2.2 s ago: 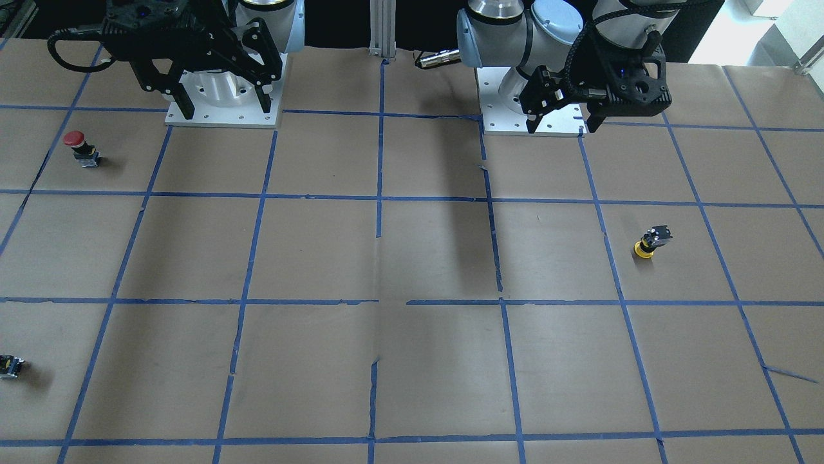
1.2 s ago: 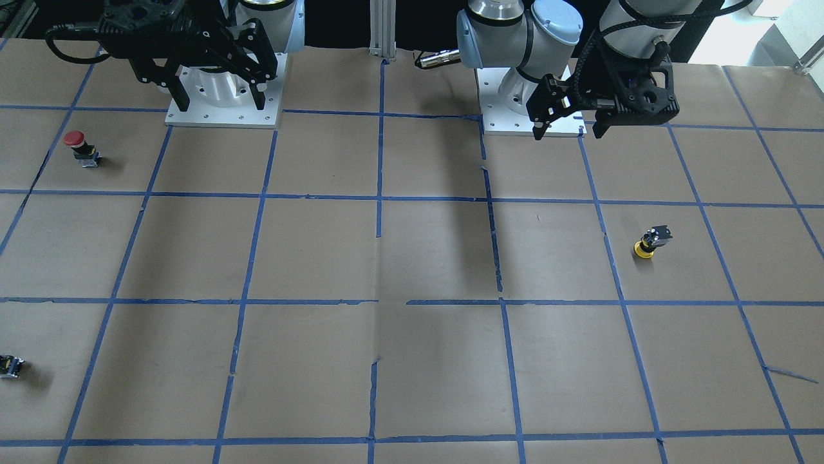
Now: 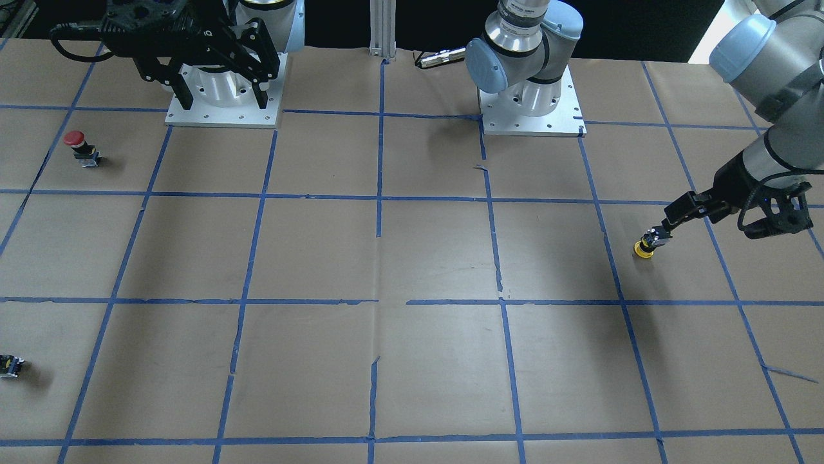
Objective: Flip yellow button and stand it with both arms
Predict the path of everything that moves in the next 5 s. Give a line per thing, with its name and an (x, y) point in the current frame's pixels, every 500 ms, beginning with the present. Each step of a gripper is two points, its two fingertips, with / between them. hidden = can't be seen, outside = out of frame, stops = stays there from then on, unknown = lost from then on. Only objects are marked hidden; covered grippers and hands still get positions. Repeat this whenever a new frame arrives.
yellow push button: (653, 241) (653, 241) (653, 241) (653, 241) (653, 241) (652, 230) (628, 219) (530, 206) (471, 193) (420, 179) (369, 166)
robot's left gripper: (707, 218)/(665, 226) (707, 231)/(666, 235) (690, 237)/(653, 239) (677, 236)/(644, 239) (669, 234)/(648, 235) (671, 227)/(654, 228) (653, 213)/(639, 215) (544, 200)/(537, 202) (463, 178)/(462, 183) (405, 169)/(406, 178) (376, 157)/(377, 167)
robot's right gripper: (261, 106)/(193, 107) (260, 103)/(192, 105) (260, 104)/(191, 106) (261, 106)/(192, 108) (262, 106)/(193, 108) (262, 106)/(194, 108) (262, 107)/(194, 108) (263, 107)/(194, 109) (269, 108)/(209, 117) (249, 91)/(220, 103) (256, 105)/(251, 123)

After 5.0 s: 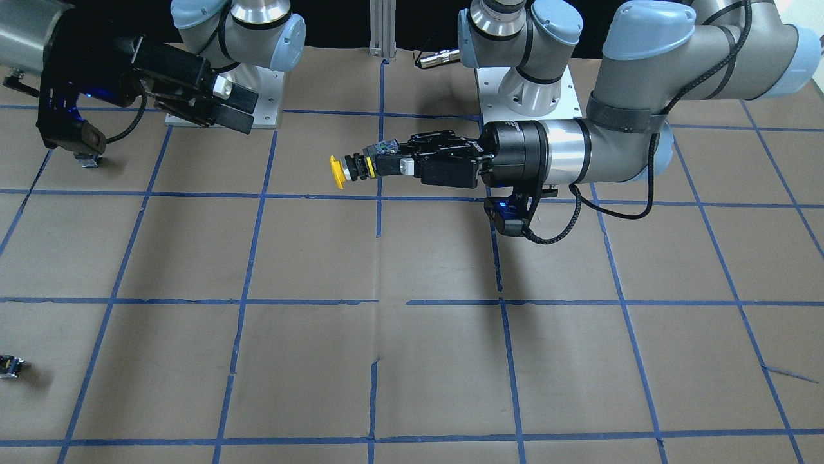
yellow push button: (366, 165) (356, 155) (347, 144) (339, 135) (340, 136) (342, 137) (342, 136) (340, 135) (338, 134) (334, 134) (284, 152)
robot's left gripper: (374, 155)/(376, 165) (364, 136)/(364, 145) (346, 125)/(346, 133) (349, 127)/(349, 135) (352, 129)/(353, 137) (352, 129)/(353, 137) (351, 127)/(352, 135) (351, 126)/(351, 134) (351, 126)/(351, 133) (359, 117)/(359, 134) (405, 101)/(395, 109)
robot's right gripper: (256, 107)/(252, 126) (259, 143)/(257, 163) (324, 131)/(311, 151) (326, 125)/(319, 145) (327, 129)/(323, 144) (322, 133)/(319, 147) (325, 133)/(321, 146) (326, 134)/(323, 145) (325, 133)/(322, 144) (324, 132)/(321, 143) (277, 158)/(275, 167)

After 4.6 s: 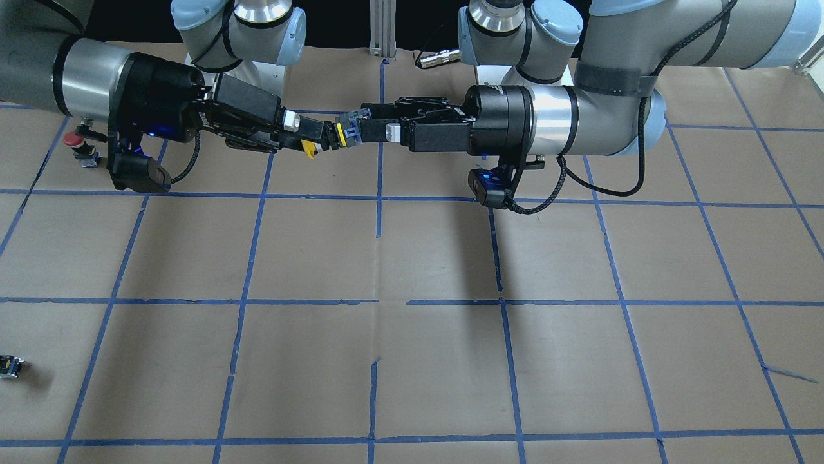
yellow push button: (333, 134) (270, 157) (207, 180) (145, 200) (84, 219) (51, 229) (32, 234) (37, 237) (43, 239) stops
robot's left gripper: (361, 113)/(361, 129) (425, 102)/(412, 107) (555, 155)/(516, 161) (623, 146)/(569, 152) (640, 154)/(581, 159) (613, 154)/(555, 161) (602, 153)/(544, 160) (600, 152)/(543, 159) (597, 149)/(540, 155) (592, 146)/(536, 152) (588, 148)/(534, 154)
robot's right gripper: (322, 133)/(319, 144) (261, 168)/(258, 176) (203, 189)/(186, 190) (146, 191)/(121, 192) (82, 217)/(54, 220) (61, 224)/(34, 229) (39, 229)/(12, 234) (42, 233)/(16, 238) (47, 234)/(22, 239) (66, 228)/(29, 237) (57, 217)/(16, 225)

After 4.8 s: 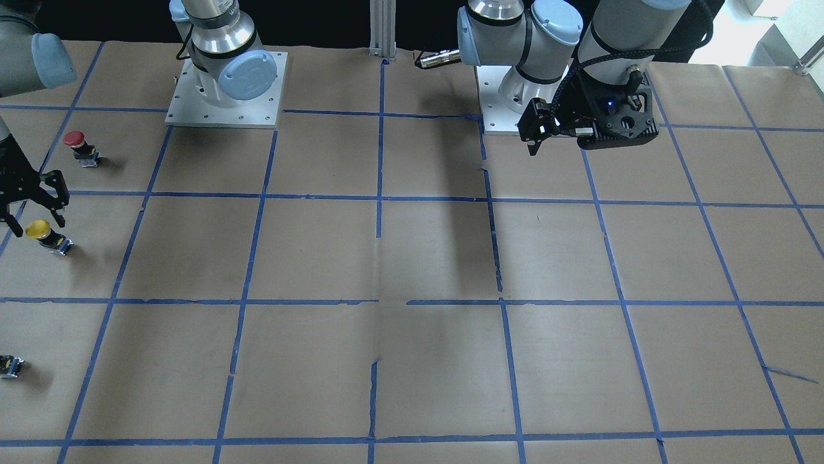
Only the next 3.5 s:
robot's right gripper: (63, 225)/(24, 234) (38, 215)/outside (0, 217)/outside (20, 224)/outside (177, 193)/(123, 202) (257, 157)/(206, 156) (270, 149)/(202, 147) (270, 150)/(202, 148)

